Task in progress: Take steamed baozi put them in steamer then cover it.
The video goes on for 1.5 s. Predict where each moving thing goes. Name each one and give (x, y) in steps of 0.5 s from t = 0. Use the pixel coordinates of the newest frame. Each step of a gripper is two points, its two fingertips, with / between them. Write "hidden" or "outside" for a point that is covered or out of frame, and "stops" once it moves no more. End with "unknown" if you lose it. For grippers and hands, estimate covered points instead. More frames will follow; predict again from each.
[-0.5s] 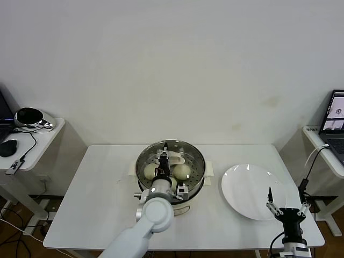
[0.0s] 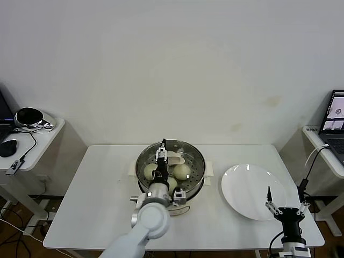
robot's left gripper: (166, 139)/(168, 152) (158, 146)/(166, 163) (121, 170)/(144, 179) (95, 202)/(120, 203)
robot's right gripper: (297, 187)/(270, 187) (295, 187)/(268, 187) (287, 188)/(261, 189) (272, 196)/(247, 199)

